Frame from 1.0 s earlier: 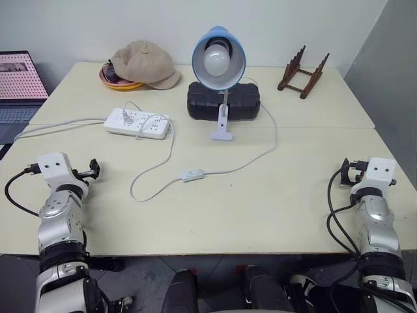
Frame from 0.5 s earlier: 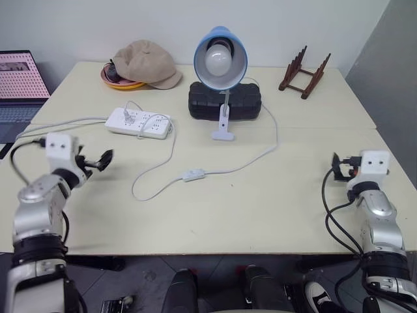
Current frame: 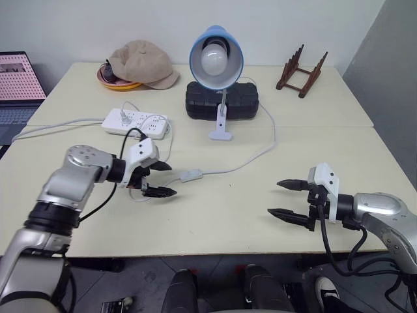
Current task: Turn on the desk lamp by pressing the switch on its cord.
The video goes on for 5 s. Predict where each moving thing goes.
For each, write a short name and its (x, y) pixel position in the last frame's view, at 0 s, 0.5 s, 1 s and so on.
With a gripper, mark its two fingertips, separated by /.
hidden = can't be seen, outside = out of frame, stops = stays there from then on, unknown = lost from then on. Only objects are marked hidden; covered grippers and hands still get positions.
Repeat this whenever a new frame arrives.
white inline cord switch: (193, 175) (193, 175) (194, 176) (216, 161) (241, 159) (244, 160) (245, 160) (240, 160) (230, 165) (229, 171) (229, 171)
left gripper: (177, 192)/(172, 169) (187, 186)/(183, 166) (190, 184)/(187, 170) (217, 168)/(211, 157) (244, 167)/(234, 157) (246, 170)/(237, 159) (247, 170)/(237, 159) (240, 170)/(232, 159) (230, 173)/(224, 160) (207, 179)/(201, 161) (175, 181)/(167, 157)
right gripper: (267, 210)/(276, 183) (264, 208)/(276, 183) (259, 201)/(273, 180) (245, 180)/(258, 167) (240, 162)/(237, 151) (240, 164)/(234, 153) (242, 165)/(238, 158) (245, 173)/(250, 168) (253, 184)/(272, 174) (266, 183)/(286, 164) (277, 183)/(296, 164)

